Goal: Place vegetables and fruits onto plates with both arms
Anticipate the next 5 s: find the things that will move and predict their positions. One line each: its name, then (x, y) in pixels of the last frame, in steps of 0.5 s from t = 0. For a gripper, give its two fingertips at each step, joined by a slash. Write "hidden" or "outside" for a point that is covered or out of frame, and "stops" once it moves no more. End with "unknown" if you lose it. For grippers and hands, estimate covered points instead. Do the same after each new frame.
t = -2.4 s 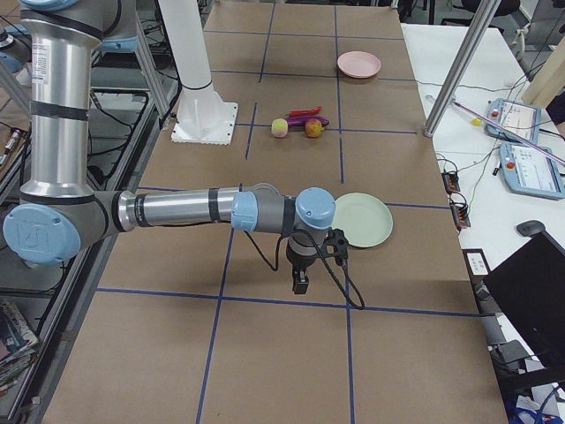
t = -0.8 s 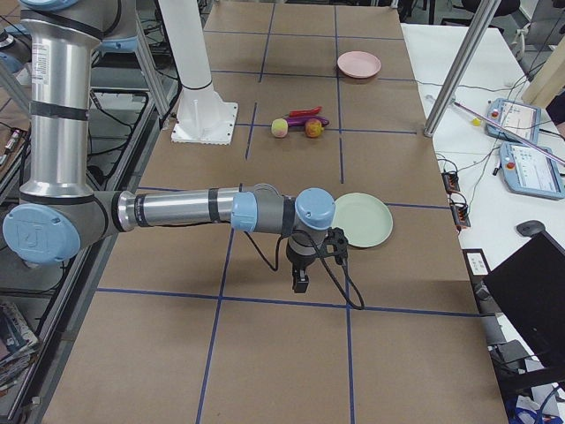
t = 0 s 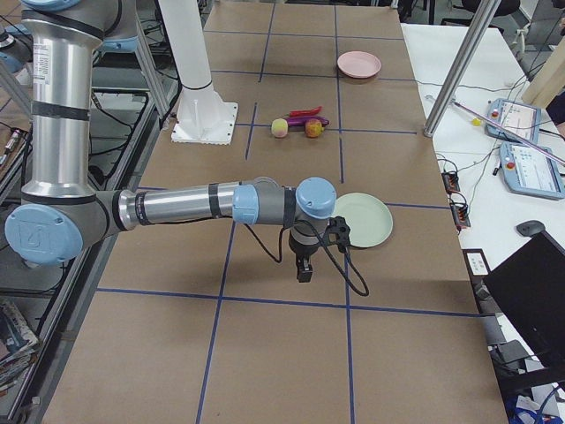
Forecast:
red-yellow pomegranate: (313, 128) (313, 128) (313, 128) (313, 128) (313, 128) (313, 128) (318, 136) (329, 154) (339, 172) (352, 203) (363, 232)
robot's left gripper: outside outside/(305, 0) outside/(305, 1) outside/(305, 2) outside/(306, 2) outside/(306, 2) outside/(306, 2) (315, 3)/(312, 8) (323, 29)/(319, 33) (316, 72)/(312, 78) (300, 105)/(297, 113)
robot's right gripper: (297, 246)/(301, 276) (308, 207)/(311, 233) (316, 146)/(313, 168) (311, 116)/(306, 134) (318, 113)/(311, 128) (318, 115)/(312, 129) (317, 121)/(311, 135) (319, 127)/(314, 138) (334, 154)/(330, 167) (364, 208)/(364, 222) (369, 210)/(370, 229)

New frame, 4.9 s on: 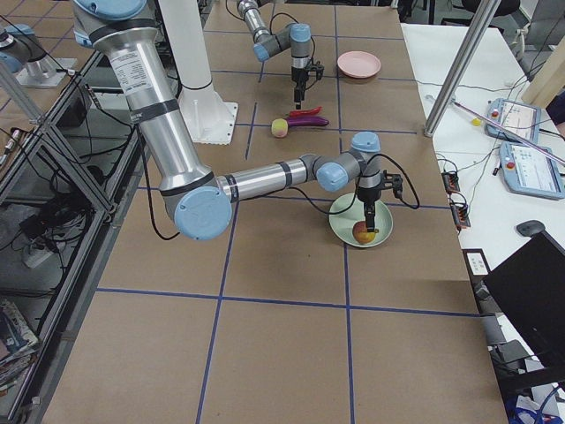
yellow-green peach: (279, 128) (279, 128) (279, 128) (279, 128) (279, 128) (279, 128) (280, 128) (286, 122) (322, 154) (357, 188) (369, 208)
purple eggplant: (307, 121) (307, 121) (306, 119) (316, 105) (337, 79) (359, 53) (364, 55) (367, 63) stops
robot's left gripper: (301, 100)/(298, 108) (302, 114)/(299, 123) (306, 119)/(305, 126) (325, 104)/(324, 108) (350, 64)/(351, 68) (360, 51)/(360, 55) (366, 54)/(366, 58) (371, 53)/(371, 62) (360, 64)/(362, 73) (334, 89)/(339, 96) (311, 97)/(315, 107)
robot's right gripper: (369, 214)/(370, 231) (360, 194)/(361, 214) (346, 175)/(345, 196) (320, 144)/(315, 164) (295, 120)/(286, 137) (287, 116)/(277, 130) (285, 120)/(277, 134) (291, 117)/(284, 129) (326, 132)/(319, 145) (362, 185)/(358, 197) (371, 203)/(367, 217)

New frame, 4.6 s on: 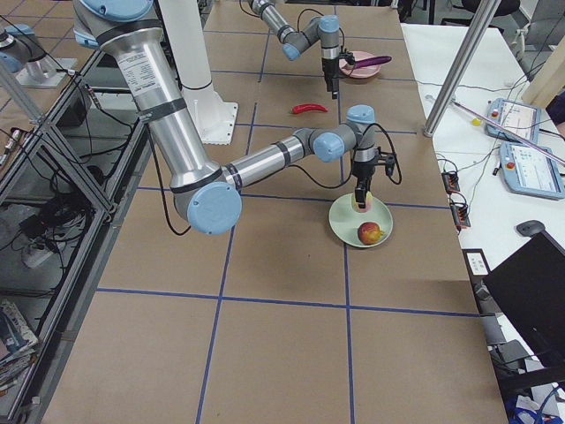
yellow-green peach: (362, 201) (371, 210) (379, 219) stops
red chili pepper: (310, 108) (310, 108) (310, 108) (333, 86) (353, 69) (358, 70) stops
robot's left gripper: (329, 91)/(334, 98) (306, 99)/(310, 109) (297, 105)/(299, 114) (311, 96)/(312, 99) (345, 62)/(348, 65) (352, 65)/(354, 68) (351, 53)/(356, 62) (343, 32)/(344, 41) (343, 4)/(338, 13) outside/(323, 0) outside
robot's right gripper: (366, 193)/(362, 206) (371, 201)/(367, 216) (368, 187)/(364, 204) (354, 179)/(350, 198) (340, 170)/(335, 189) (335, 162)/(329, 181) (332, 162)/(325, 182) (324, 187)/(320, 209) (314, 218)/(315, 244) (297, 233)/(300, 261) (294, 234)/(297, 263)

